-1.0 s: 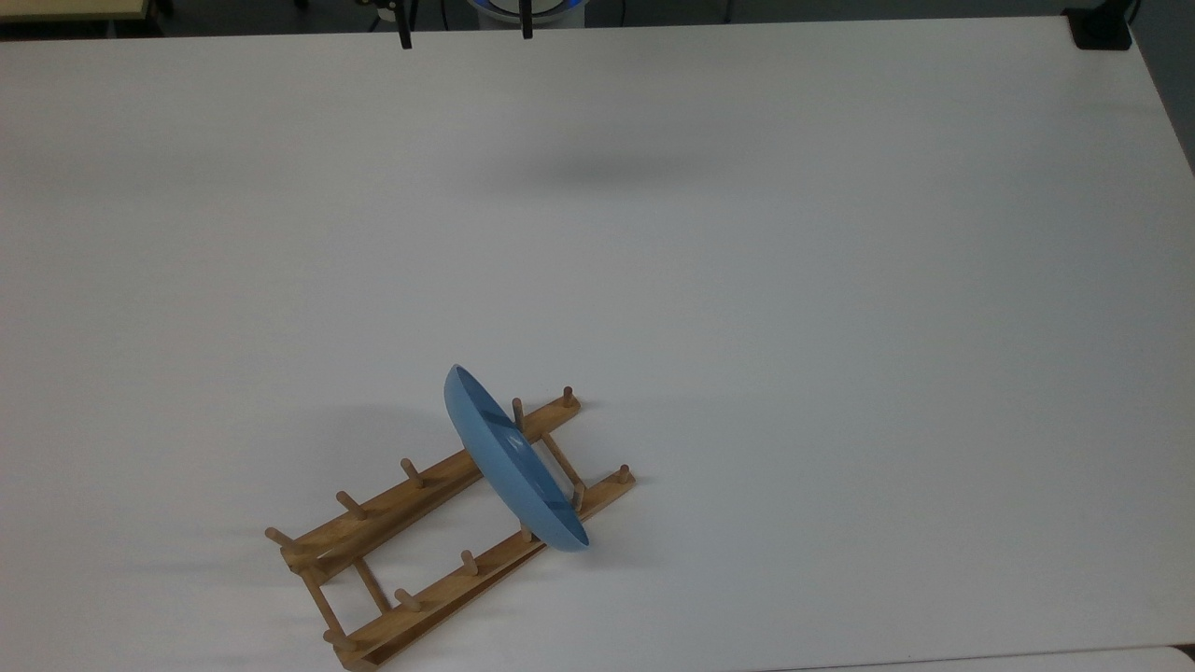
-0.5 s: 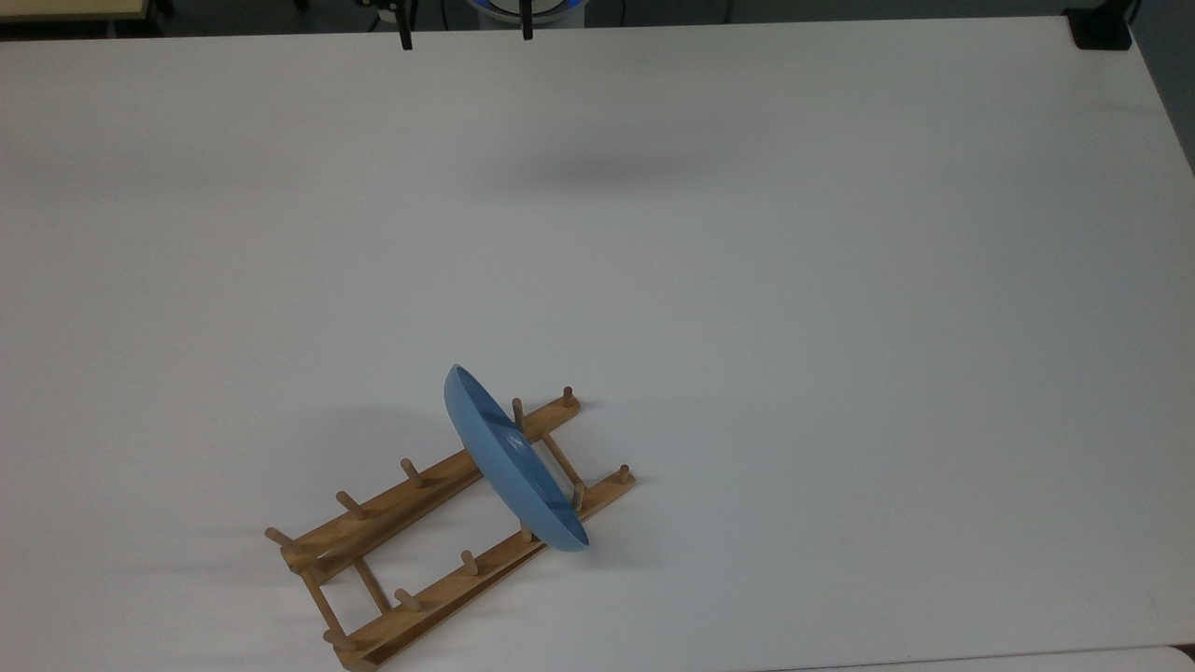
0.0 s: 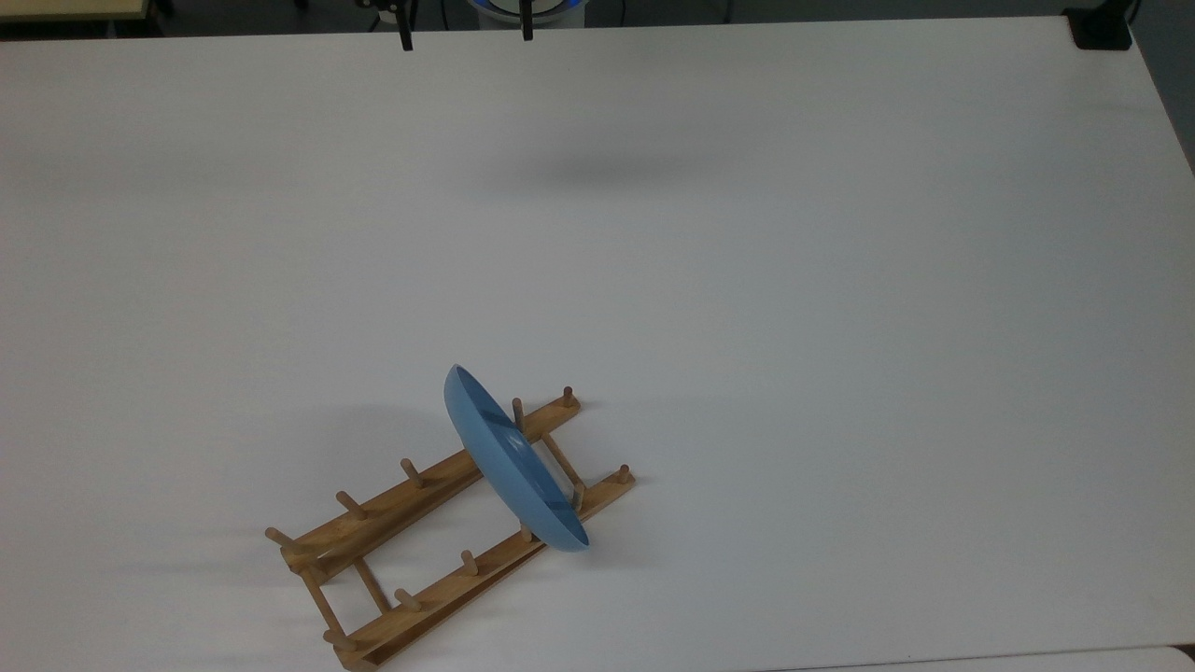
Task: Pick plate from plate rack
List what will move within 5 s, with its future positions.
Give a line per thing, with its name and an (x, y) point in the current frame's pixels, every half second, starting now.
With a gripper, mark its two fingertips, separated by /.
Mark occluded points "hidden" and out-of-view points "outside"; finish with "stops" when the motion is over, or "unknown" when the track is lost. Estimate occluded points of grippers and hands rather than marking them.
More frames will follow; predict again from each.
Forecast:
blue plate: (515, 459) (515, 459) (515, 459) (515, 459) (515, 459) (514, 481) (513, 491) (515, 488) (514, 471) (541, 355) (503, 254)
wooden plate rack: (456, 525) (456, 525) (456, 525) (456, 525) (456, 525) (458, 541) (459, 549) (463, 547) (463, 547) (474, 538) (474, 538)
gripper: (412, 44)/(521, 35) (388, 63)/(494, 45) (354, 180)/(468, 166) (365, 314)/(473, 311) (411, 383)/(496, 382) (448, 392)/(459, 392) (447, 399)/(457, 399) (443, 397)/(452, 397) (438, 377)/(447, 377) (433, 288)/(440, 288) (393, 216)/(399, 216)

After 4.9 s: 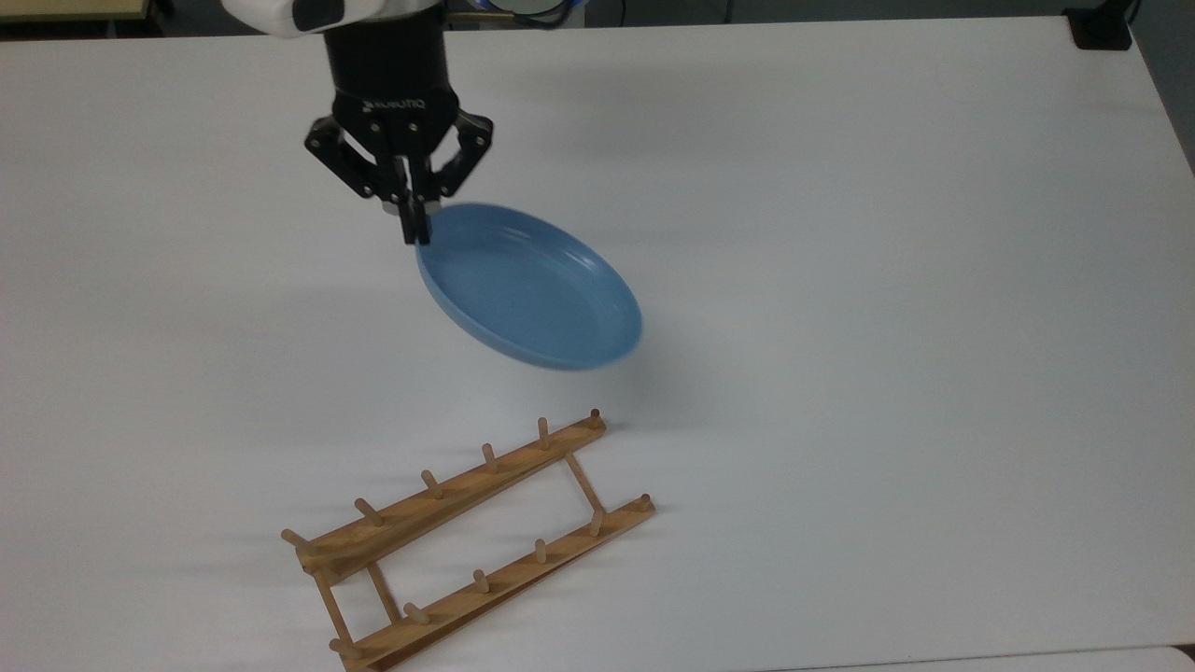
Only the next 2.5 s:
blue plate: (528, 286) (418, 147) (363, 136) (360, 183) (368, 194) (368, 194)
gripper: (412, 238)/(418, 238) (306, 127)/(312, 125) (261, 138)/(266, 136) (272, 199)/(276, 197) (273, 222)/(291, 215) (215, 148)/(298, 131)

